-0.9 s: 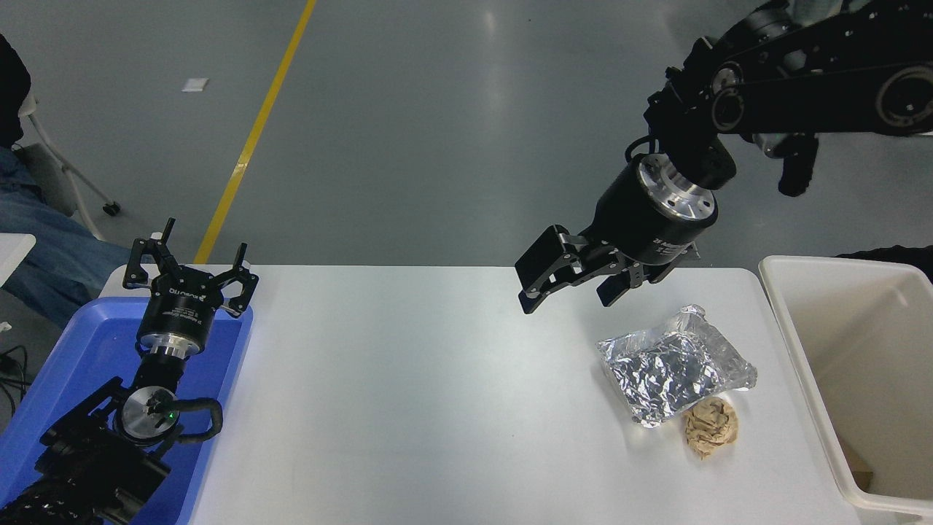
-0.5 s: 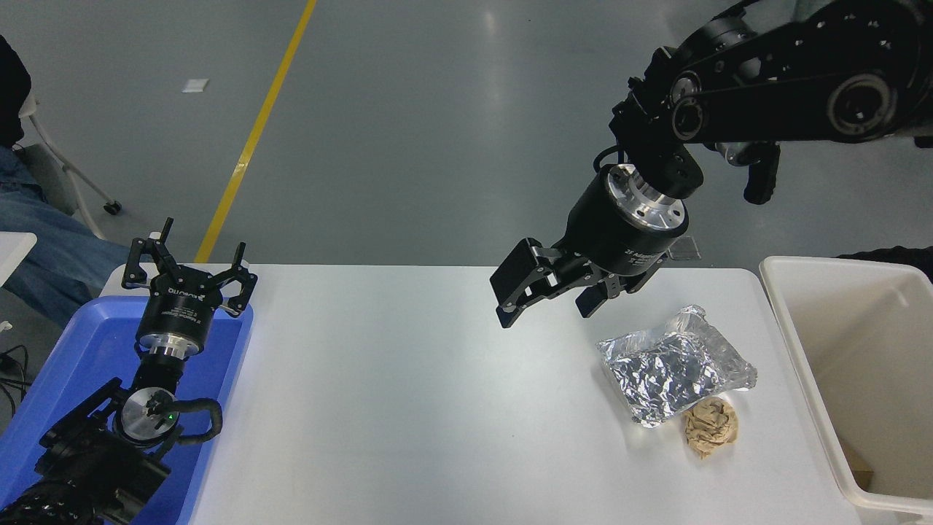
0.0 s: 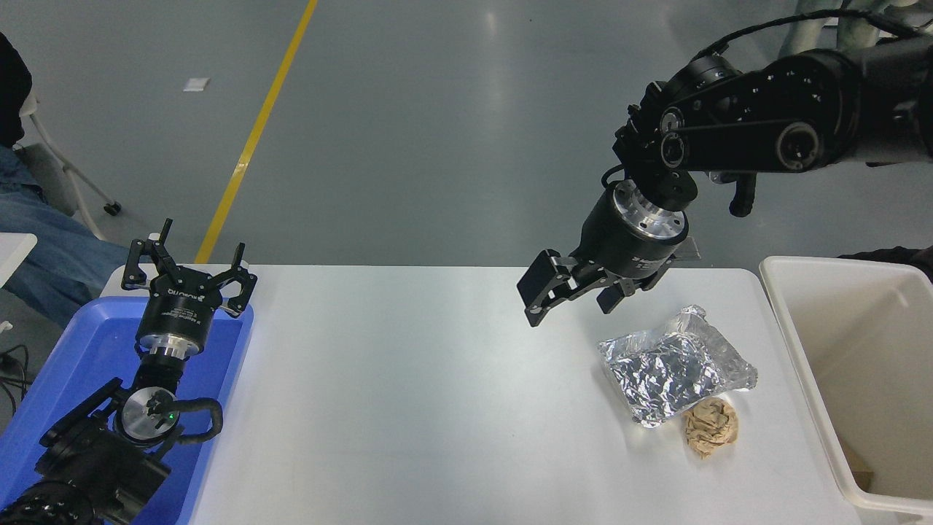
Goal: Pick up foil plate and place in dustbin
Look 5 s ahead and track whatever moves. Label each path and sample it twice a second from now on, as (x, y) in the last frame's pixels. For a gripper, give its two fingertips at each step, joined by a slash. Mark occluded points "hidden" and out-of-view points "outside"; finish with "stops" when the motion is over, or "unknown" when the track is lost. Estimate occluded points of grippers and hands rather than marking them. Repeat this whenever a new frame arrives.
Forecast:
crumpled foil tray: (675, 366) (675, 366) (675, 366) (661, 365) (661, 342) (678, 281) (691, 229) (752, 193) (904, 236) (891, 321) (861, 454)
robot's right gripper: (545, 320)/(612, 308) (659, 306)/(716, 294) (702, 334)/(755, 325) (709, 354)/(709, 354) (712, 334)/(712, 334) (748, 259)/(748, 259) (767, 180)/(767, 180) (848, 159)/(848, 159) outside outside outside

